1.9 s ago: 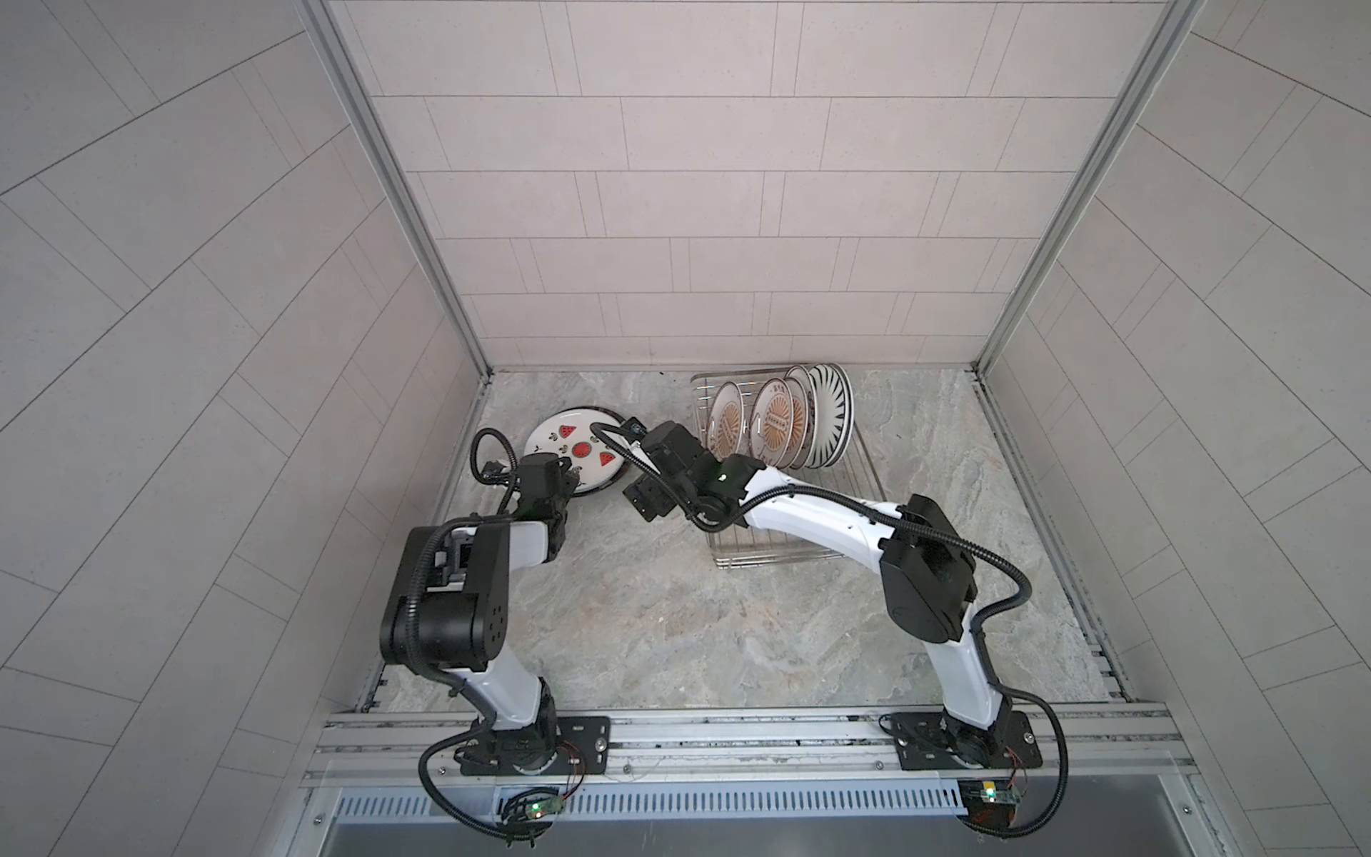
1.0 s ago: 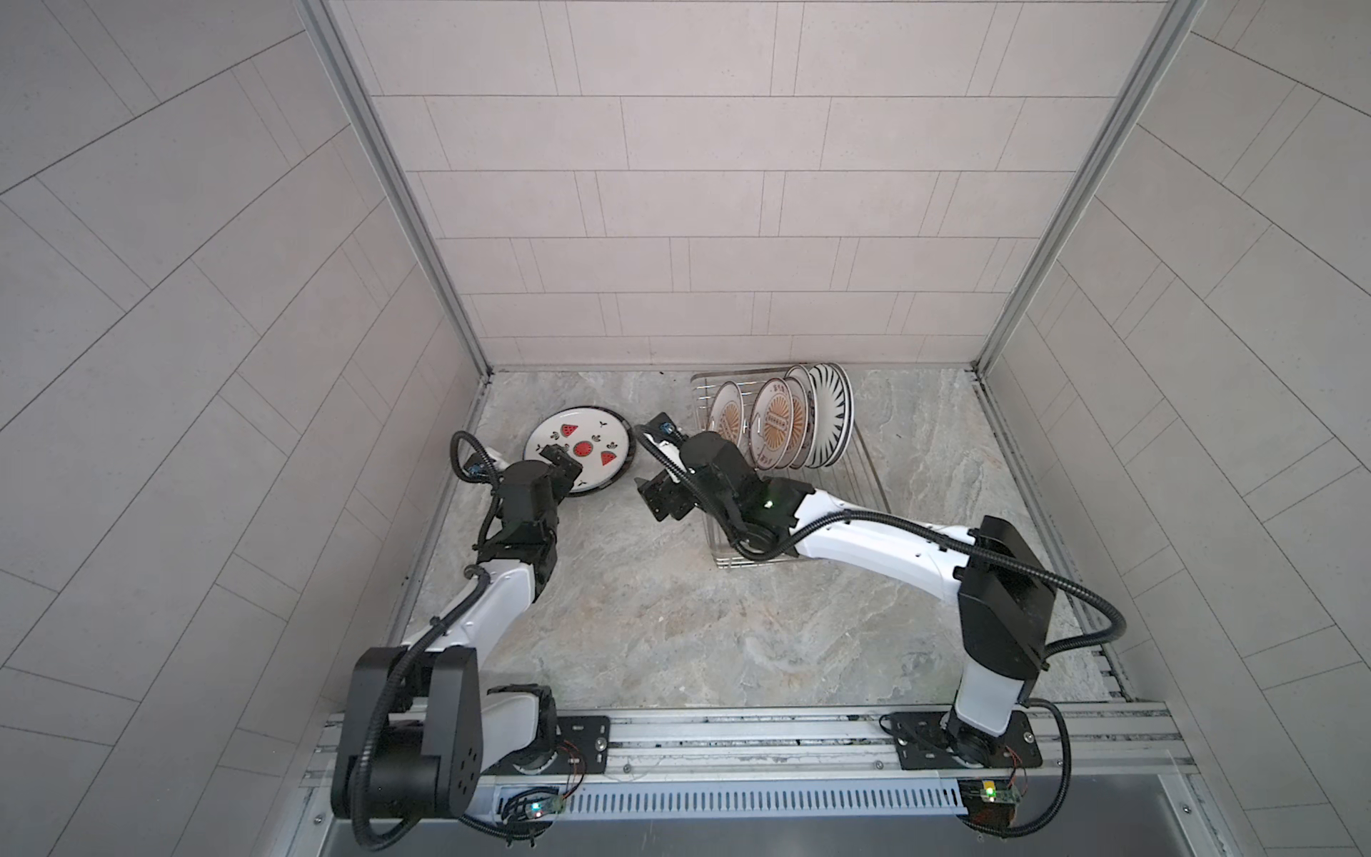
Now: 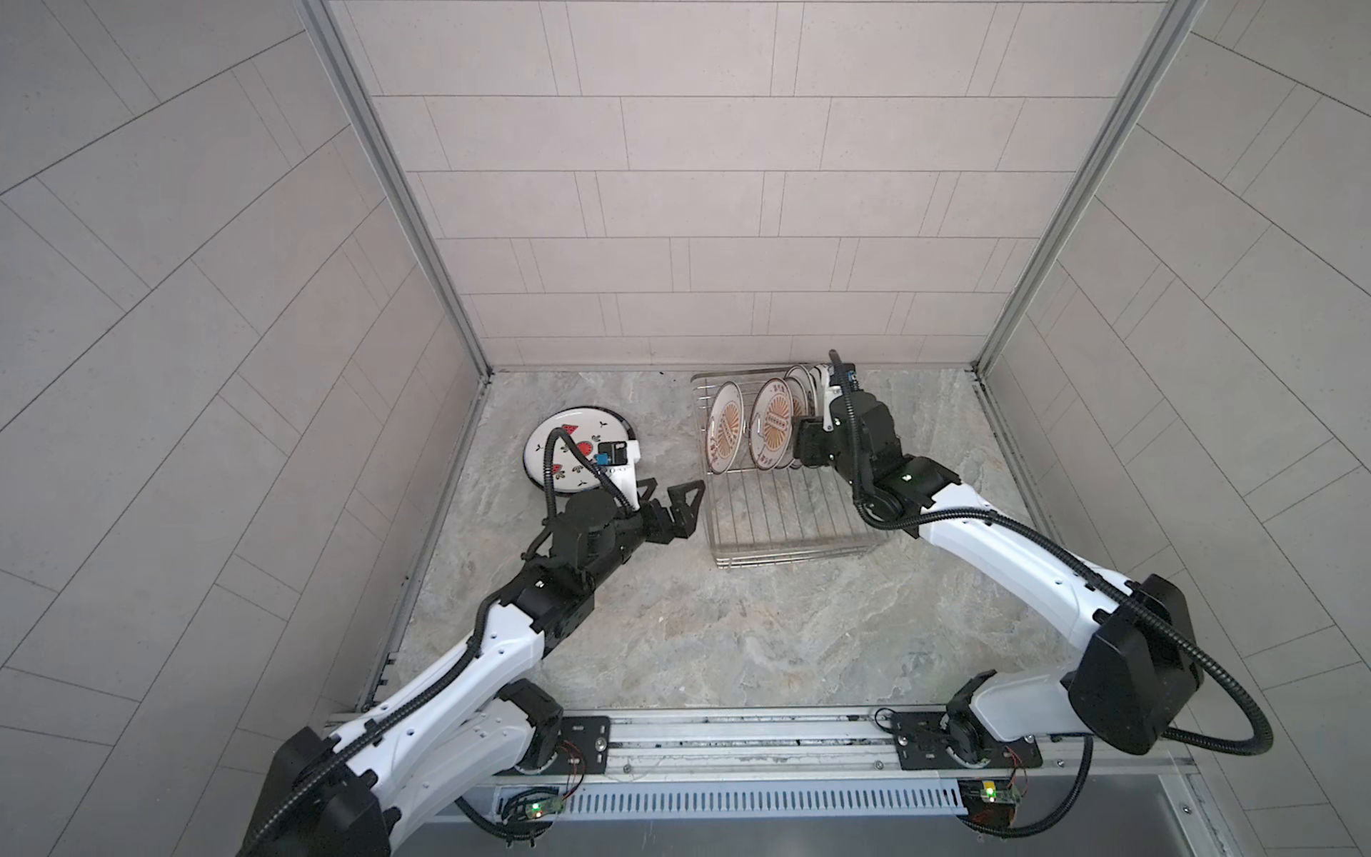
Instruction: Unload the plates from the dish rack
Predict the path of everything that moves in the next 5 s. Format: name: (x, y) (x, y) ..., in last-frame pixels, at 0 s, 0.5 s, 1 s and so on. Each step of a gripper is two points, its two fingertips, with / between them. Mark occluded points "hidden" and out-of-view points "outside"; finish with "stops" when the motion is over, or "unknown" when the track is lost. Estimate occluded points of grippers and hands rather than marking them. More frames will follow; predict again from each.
white plate with dark radial stripes: (825, 416) (825, 416) (825, 416) (825, 416) (825, 416) (821, 414) (822, 415) (824, 417) (840, 422) (846, 436) (831, 458)
left gripper: (653, 480)/(703, 482) (696, 484)/(747, 494) (712, 481)/(762, 490) (722, 482)/(769, 490) (714, 480)/(763, 489) (713, 482)/(763, 490) (711, 483)/(761, 490) (708, 484)/(759, 489) (706, 484)/(757, 490) (699, 483)/(750, 491) (688, 481)/(738, 493)
right gripper: (795, 424)/(797, 458) (812, 397)/(815, 431) (813, 401)/(822, 432) (814, 407)/(827, 433) (816, 413)/(827, 431) (816, 418)/(823, 425) (818, 421)/(824, 427) (820, 423)/(826, 430) (838, 424)/(843, 433) (856, 430)/(860, 440) (859, 441)/(864, 449)

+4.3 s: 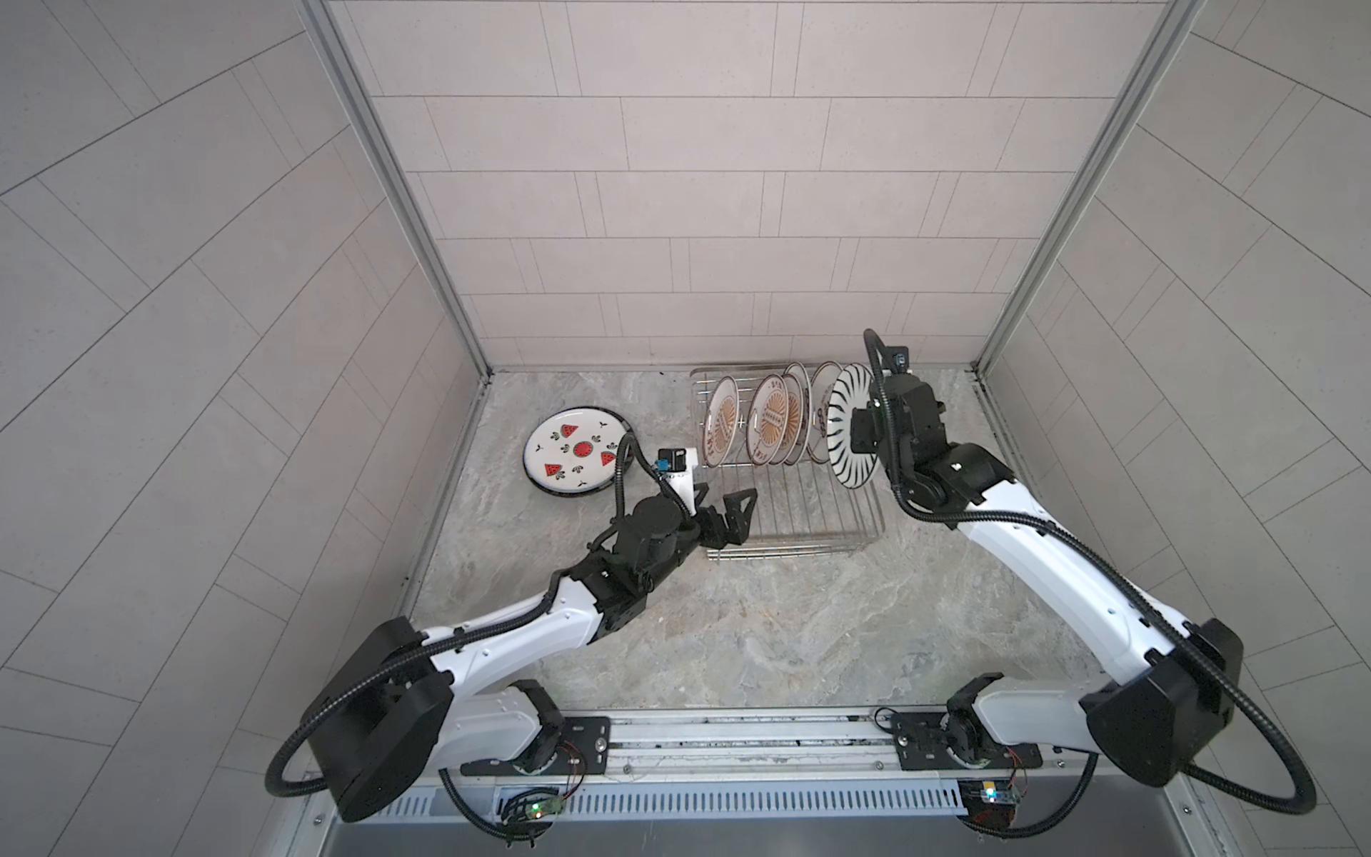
white plate with dark radial stripes: (850, 424) (841, 450) (804, 456) (758, 458) (733, 465) (728, 458) (724, 453) (722, 458) (691, 450) (659, 442) (620, 435)
left gripper: (705, 484)/(756, 491) (692, 481)/(743, 492) (691, 483)/(733, 492) (696, 481)/(721, 489) (702, 467)/(707, 483) (701, 468)/(706, 480) (700, 470)/(705, 479) (699, 473)/(703, 482) (671, 466)/(675, 474) (643, 459)/(648, 467) (608, 452)/(613, 461)
right gripper: (850, 424)/(855, 435) (862, 437)/(866, 446) (835, 437)/(839, 446) (793, 435)/(797, 444) (767, 439)/(774, 448) (761, 432)/(767, 440) (753, 429)/(763, 440) (741, 438)/(765, 458) (740, 447)/(766, 477) (739, 456)/(767, 497) (679, 451)/(704, 489)

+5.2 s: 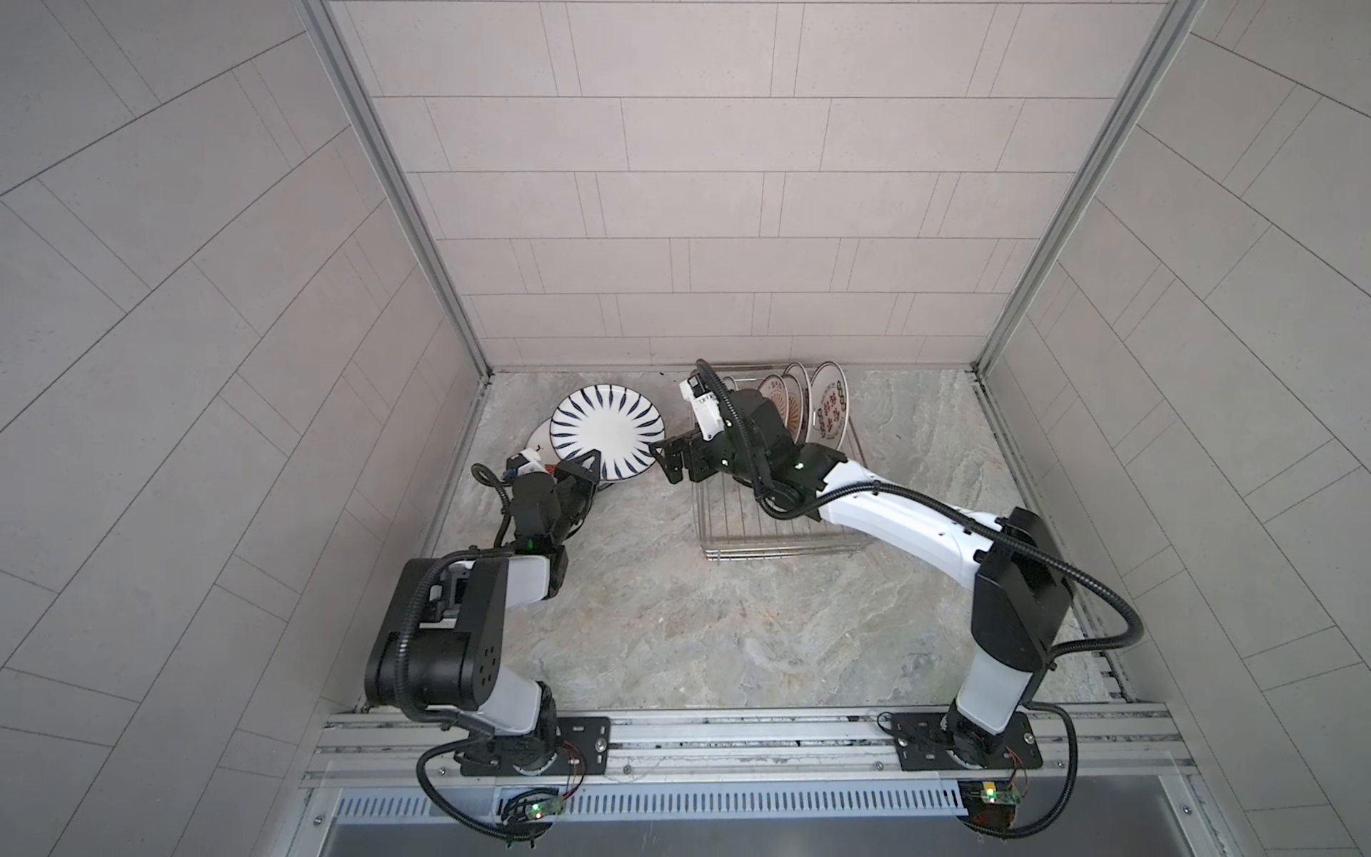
white plate with dark radial stripes: (606, 433) (578, 448) stops
left gripper: (596, 450)/(600, 458) (570, 463)/(574, 471) (566, 461)/(570, 469) (568, 462)/(574, 472) (562, 461)/(574, 473) (551, 458)/(572, 476) (544, 456)/(568, 478) (542, 463)/(566, 484) (531, 469)/(559, 486) (585, 450)/(602, 473) (668, 473)/(707, 471)
right gripper: (649, 448)/(673, 482) (619, 441)/(643, 473) (608, 446)/(634, 476) (611, 451)/(636, 479) (612, 454)/(636, 483) (613, 455)/(636, 485) (613, 456)/(636, 486) (615, 456)/(638, 486) (621, 471)/(645, 499) (655, 456)/(683, 495) (782, 407)/(784, 446)

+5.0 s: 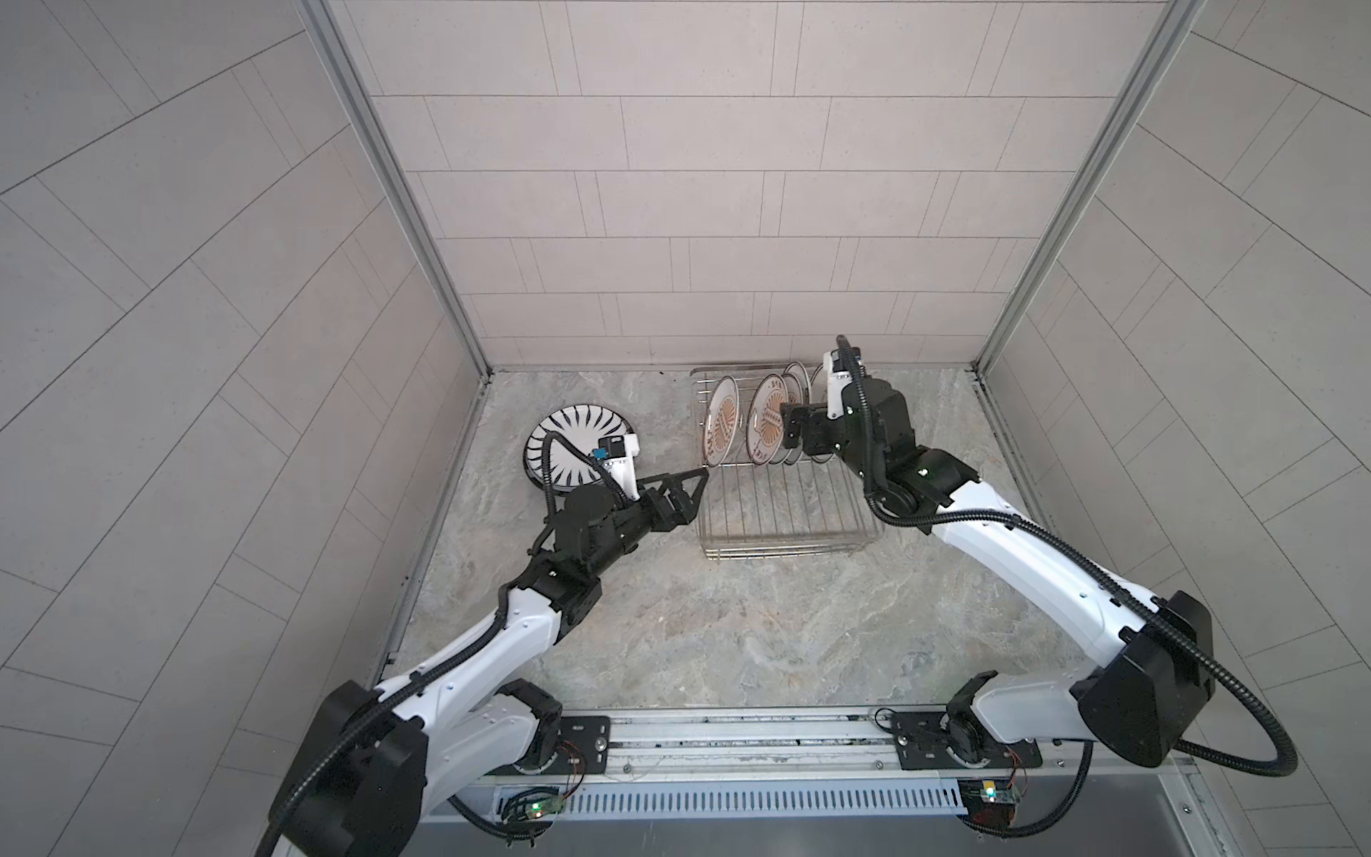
white plate with red characters: (795, 414) (795, 414) (795, 414) (795, 414) (795, 414) (795, 414) (795, 411) (807, 405) (820, 420) (803, 457) (772, 476)
left gripper: (668, 473)/(707, 471) (700, 482)/(741, 484) (713, 486)/(754, 487) (722, 484)/(765, 484) (718, 484)/(758, 482) (716, 484)/(756, 482) (709, 484)/(750, 482) (699, 484)/(740, 482) (688, 484)/(733, 490) (686, 492)/(730, 503) (695, 495)/(725, 506)
right gripper: (782, 407)/(784, 446) (795, 384)/(797, 420) (785, 389)/(791, 417) (786, 396)/(797, 420) (786, 401)/(797, 418) (788, 407)/(795, 416) (786, 411)/(793, 420) (804, 411)/(811, 420) (832, 417)/(837, 426) (834, 443)/(838, 452) (811, 458)/(816, 467)

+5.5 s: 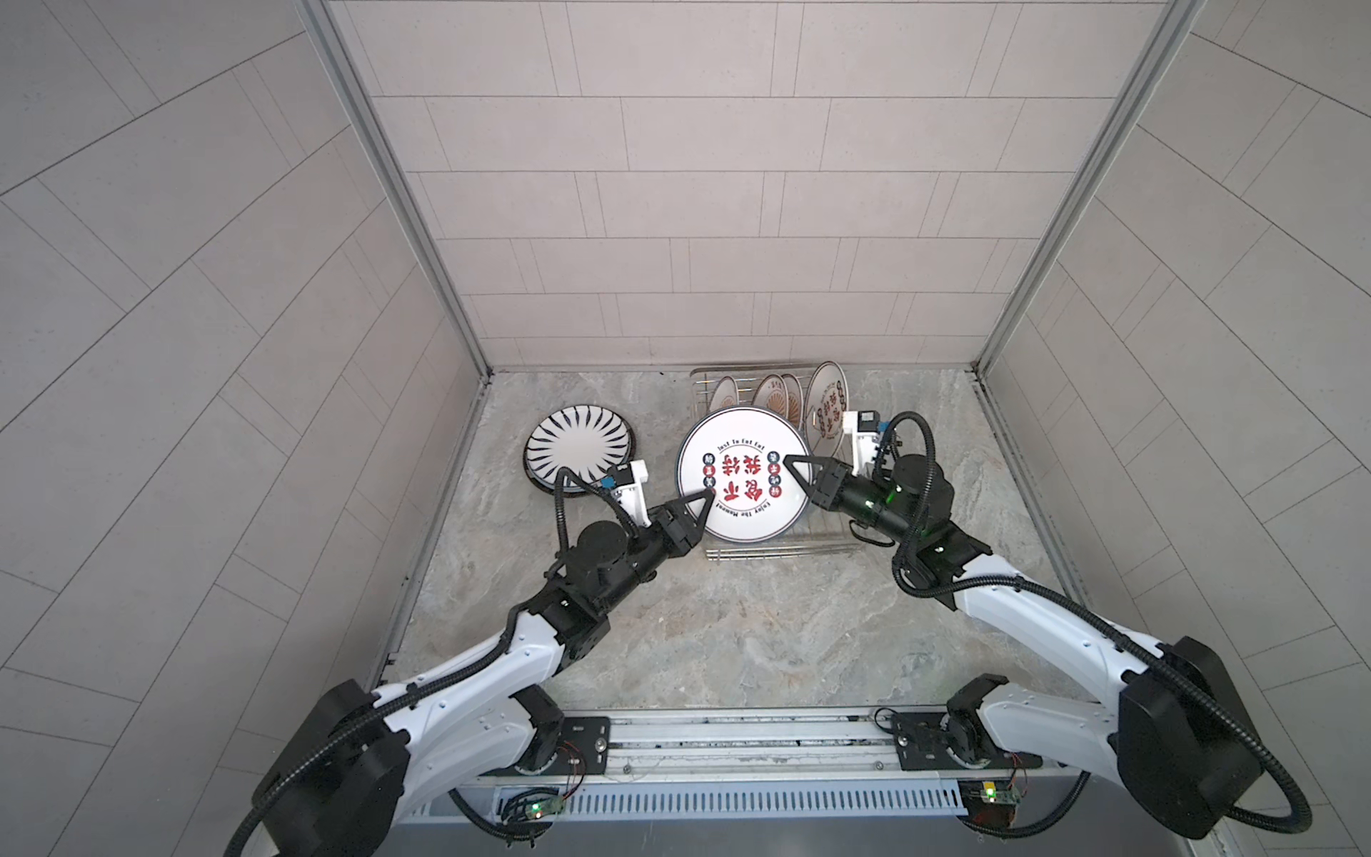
white plate with red characters: (743, 473) (739, 480) (739, 480) (732, 477) (702, 470) (668, 474) (637, 481) (630, 509) (629, 532) stops
left gripper: (709, 491)/(716, 499) (707, 495)/(711, 503) (705, 491)/(709, 499) (699, 489)/(703, 497) (673, 486)/(677, 495) (642, 493)/(646, 502) (613, 503)/(618, 511) (606, 529)/(610, 538) (604, 550)/(608, 559) stops
right gripper: (784, 458)/(788, 467) (775, 463)/(780, 471) (767, 465)/(775, 478) (756, 473)/(781, 511) (747, 484)/(774, 527) (722, 491)/(750, 536) (696, 496)/(727, 543) (669, 495)/(700, 537) (650, 502)/(680, 536) stops

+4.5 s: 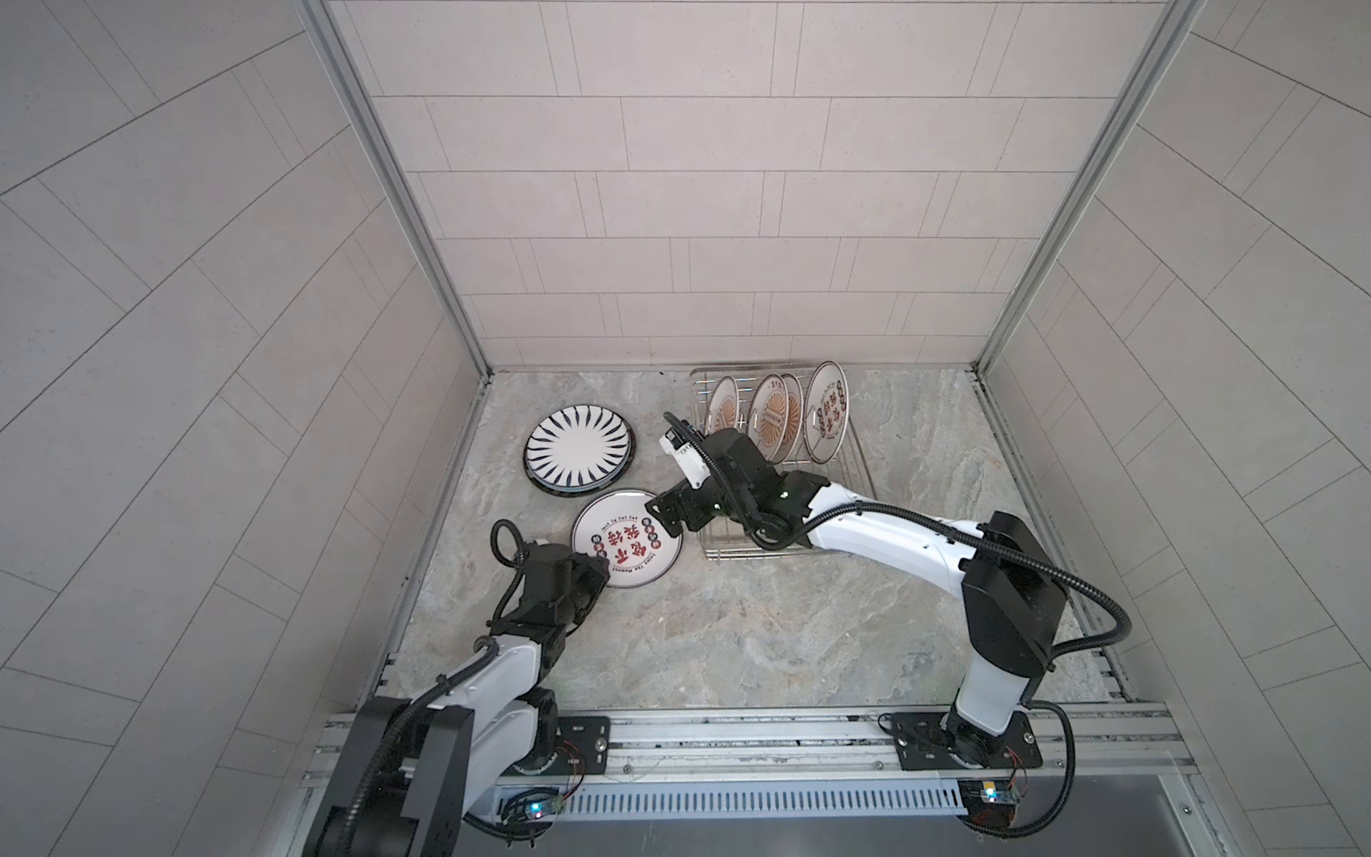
left gripper: (604, 557)/(608, 566) (602, 546)/(613, 561) (589, 544)/(604, 559) (573, 533)/(595, 556) (597, 519)/(640, 514) (652, 485)/(701, 485) (683, 473)/(730, 476) (688, 471)/(735, 476) (681, 471)/(728, 476) (673, 476)/(720, 478) (660, 476)/(707, 476)
right gripper: (645, 506)/(673, 538) (645, 508)/(673, 540) (645, 508)/(673, 540) (668, 492)/(696, 531) (736, 446)/(747, 483) (791, 399)/(794, 435) (812, 387)/(814, 421) (816, 396)/(825, 422) (820, 407)/(827, 418) (820, 409)/(827, 418) (835, 403)/(842, 411)

